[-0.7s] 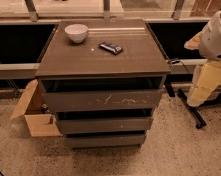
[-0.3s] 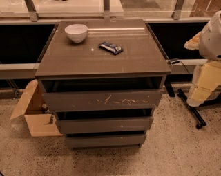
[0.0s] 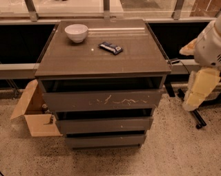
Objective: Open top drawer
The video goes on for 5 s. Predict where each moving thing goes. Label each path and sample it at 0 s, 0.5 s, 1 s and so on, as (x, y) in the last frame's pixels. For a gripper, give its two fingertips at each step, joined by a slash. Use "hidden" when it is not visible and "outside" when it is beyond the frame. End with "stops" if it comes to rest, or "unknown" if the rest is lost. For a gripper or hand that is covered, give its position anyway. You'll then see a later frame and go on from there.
scratched gray top drawer: (103, 96) (103, 96) (103, 96) (103, 96) (103, 96) (103, 96) (103, 96) (103, 96) (103, 98) (103, 100) (103, 102)
robot gripper with yellow fingers: (181, 52)/(187, 108) (167, 68)/(177, 119) (156, 76)/(166, 123) (147, 78)/(156, 124) (138, 82)/(147, 123) (132, 86)/(139, 123) (130, 87)/(135, 121) (130, 87)/(134, 118) (130, 90)/(133, 110) (131, 95)/(132, 104) (131, 100)/(133, 107)

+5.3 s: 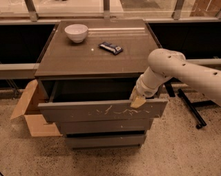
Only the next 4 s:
scratched gray top drawer: (103, 102) (103, 102) (103, 102) (103, 102) (103, 103) (103, 107) (103, 115) stops
robot gripper with yellow fingers: (131, 99)/(133, 106) (130, 97)/(133, 109) (129, 92)/(133, 116) (128, 91)/(137, 125) (127, 97)/(135, 126) (127, 106)/(132, 127) (126, 122)/(130, 129) (125, 115)/(132, 130) (124, 99)/(140, 139)

